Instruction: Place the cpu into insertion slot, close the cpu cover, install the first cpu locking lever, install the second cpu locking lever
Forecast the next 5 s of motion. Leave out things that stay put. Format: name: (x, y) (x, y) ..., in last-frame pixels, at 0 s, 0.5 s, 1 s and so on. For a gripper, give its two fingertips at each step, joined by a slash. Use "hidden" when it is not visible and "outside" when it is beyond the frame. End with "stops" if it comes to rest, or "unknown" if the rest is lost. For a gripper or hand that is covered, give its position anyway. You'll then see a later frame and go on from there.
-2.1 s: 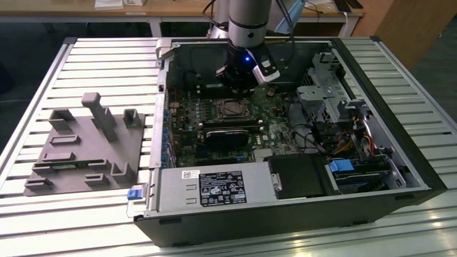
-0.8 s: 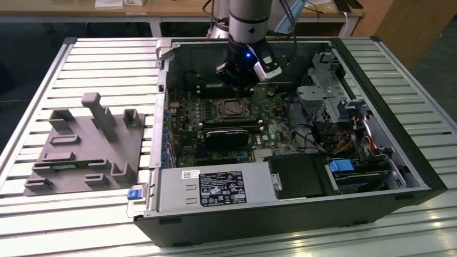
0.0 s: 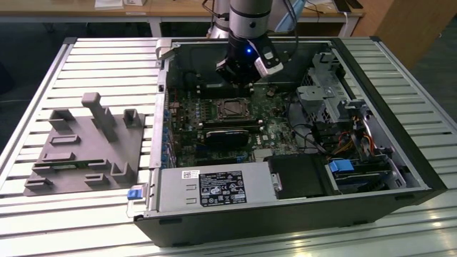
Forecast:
gripper: (240, 97)/(239, 97) (240, 100)/(240, 100) (241, 105)/(240, 105) (241, 109)/(241, 109) (241, 110)/(241, 110) (241, 113)/(241, 113) (241, 115)/(241, 115) (238, 115)/(238, 115) (235, 116)/(235, 116) (232, 117)/(232, 117) (232, 119)/(232, 119)

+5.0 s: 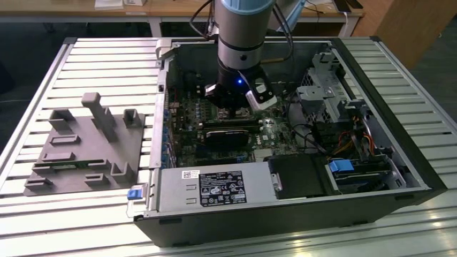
gripper: (232, 119)/(232, 119) (229, 120)/(228, 120) (227, 121)/(227, 121) (226, 122)/(226, 122) (226, 123)/(226, 123) (225, 123)/(225, 123) (223, 124)/(223, 124) (222, 123)/(221, 123) stops

